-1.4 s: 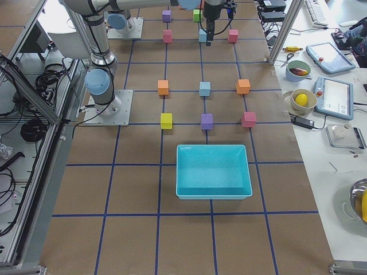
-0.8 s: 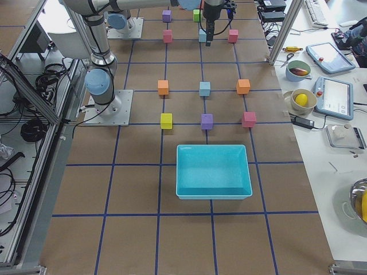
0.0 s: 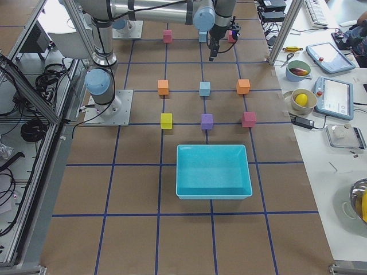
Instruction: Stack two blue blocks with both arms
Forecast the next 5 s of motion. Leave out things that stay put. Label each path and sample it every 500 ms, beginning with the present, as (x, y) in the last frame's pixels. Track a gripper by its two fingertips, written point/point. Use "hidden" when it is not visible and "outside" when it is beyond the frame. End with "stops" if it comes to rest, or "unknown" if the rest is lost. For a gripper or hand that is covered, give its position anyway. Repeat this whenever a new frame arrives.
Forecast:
light blue block: (205, 89) (205, 89) (205, 89) (206, 87) (211, 79) (216, 72) (218, 67) (219, 64) (219, 61) stops
left gripper: (211, 61)/(211, 54) (210, 76)/(210, 69) (208, 86)/(208, 79) (207, 89)/(207, 82) (212, 82)/(212, 76) (216, 75)/(216, 69) (219, 70)/(219, 65) (219, 67)/(219, 62) (220, 64)/(219, 58) (222, 60)/(221, 54) (224, 55)/(224, 49)
right gripper: outside outside outside (207, 25)/(207, 20) (206, 30)/(206, 25) (206, 35)/(206, 30) (206, 36)/(206, 31) (208, 33)/(208, 28) (210, 31)/(210, 26) (215, 32)/(215, 27) (220, 36)/(220, 31)

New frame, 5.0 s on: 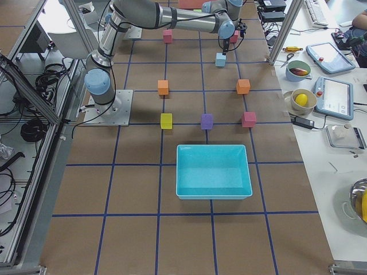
light blue block: hidden (221, 43) (221, 45) (221, 49) (221, 52) stops
left gripper: (224, 55)/(224, 49) (218, 60)/(218, 53) (213, 61)/(213, 55) (209, 60)/(209, 54) (204, 60)/(204, 53) (201, 57)/(201, 50) (200, 56)/(200, 49) (200, 55)/(200, 49) stops
right gripper: (220, 36)/(220, 31) (222, 43)/(221, 38) (222, 48)/(222, 43) (222, 51)/(222, 46) (222, 55)/(222, 49) (224, 54)/(224, 47) outside outside outside outside outside

